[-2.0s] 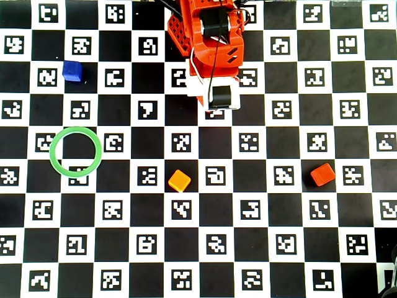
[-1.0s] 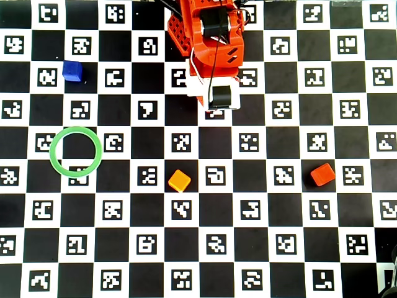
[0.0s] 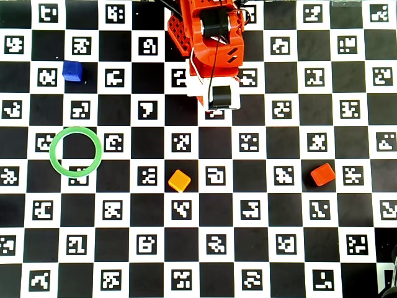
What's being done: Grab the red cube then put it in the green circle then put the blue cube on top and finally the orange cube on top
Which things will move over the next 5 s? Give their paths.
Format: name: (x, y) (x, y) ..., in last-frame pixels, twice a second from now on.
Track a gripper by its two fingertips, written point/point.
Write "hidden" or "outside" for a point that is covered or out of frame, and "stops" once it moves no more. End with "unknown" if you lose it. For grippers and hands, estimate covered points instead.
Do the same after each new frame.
red and white gripper: (212, 109)/(207, 111) (212, 109)/(207, 111) (212, 109)/(207, 111) (214, 107)/(211, 109) (224, 95)/(226, 99) (252, 85)/(261, 93) (302, 107)/(332, 132) (321, 137)/(354, 171) (319, 147)/(349, 181) (320, 155)/(349, 191) (318, 163)/(341, 197)

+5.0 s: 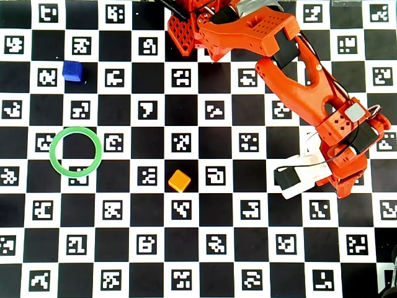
red cube: (323, 174) (323, 174) (323, 174) (323, 174) hidden hidden hidden hidden (72, 136) (72, 139) (73, 145)
red and white gripper: (318, 163)/(341, 197) (317, 165)/(339, 199) (317, 166)/(334, 193) (318, 166)/(328, 183) (309, 164)/(319, 180) (261, 155)/(269, 173) (170, 141)/(176, 160) (115, 132)/(118, 153) (84, 128)/(84, 149) (72, 130)/(70, 150) (73, 135)/(71, 155)

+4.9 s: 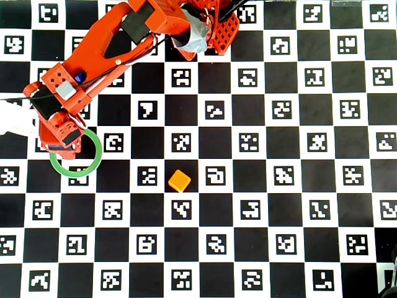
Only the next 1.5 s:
red and white gripper: (73, 135)/(71, 155) (75, 138)/(72, 158) (76, 141)/(73, 164) (76, 141)/(73, 174)

